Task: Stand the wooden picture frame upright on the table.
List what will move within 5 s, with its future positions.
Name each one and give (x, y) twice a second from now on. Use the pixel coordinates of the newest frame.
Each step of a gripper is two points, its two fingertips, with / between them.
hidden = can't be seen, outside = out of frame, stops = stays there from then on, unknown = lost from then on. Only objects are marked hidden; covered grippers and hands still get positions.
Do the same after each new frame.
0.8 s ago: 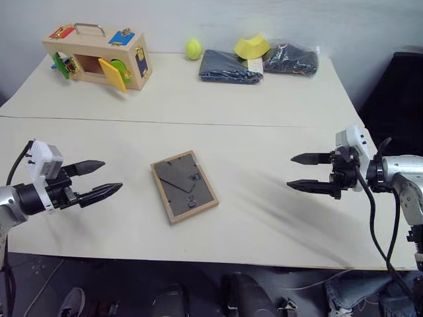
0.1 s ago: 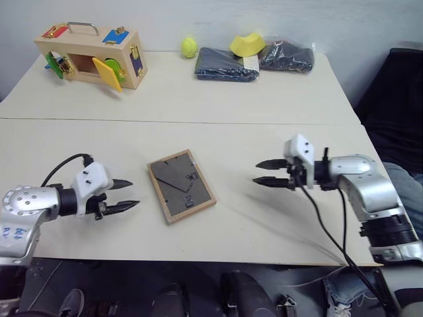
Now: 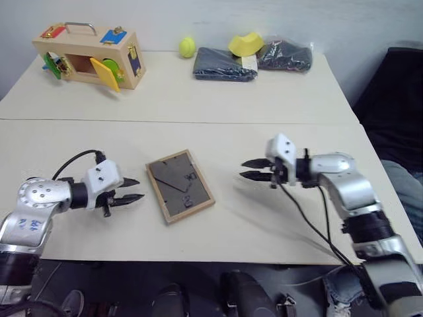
wooden picture frame: (179, 185) (186, 183) (193, 180) (202, 178) (201, 171) (204, 166) (208, 160) (208, 156) (208, 154) (209, 152) (206, 148)
left gripper: (140, 182)/(145, 195) (153, 186)/(158, 193) (167, 189)/(172, 191) (182, 191)/(188, 189) (186, 185)/(190, 183) (191, 181)/(195, 179) (195, 178)/(198, 176) (193, 175)/(196, 173) (194, 173)/(197, 171) (195, 171)/(198, 169) (174, 167)/(179, 165)
right gripper: (241, 164)/(239, 174) (235, 173)/(233, 180) (229, 181)/(227, 185) (224, 188)/(223, 190) (231, 176)/(230, 189) (226, 157)/(222, 179) (215, 140)/(208, 166) (224, 139)/(218, 166) (232, 133)/(228, 162) (240, 127)/(238, 158) (224, 128)/(226, 145)

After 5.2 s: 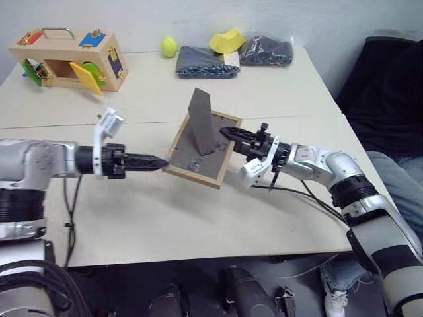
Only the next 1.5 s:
wooden picture frame: (204, 147) (204, 144) (210, 159) (210, 168)
left gripper: (163, 166)/(169, 163) (138, 156)/(149, 179) (142, 144)/(158, 169) (146, 143)/(161, 166)
right gripper: (219, 130)/(223, 141) (219, 143)/(219, 156) (218, 177)/(213, 185) (219, 184)/(215, 203)

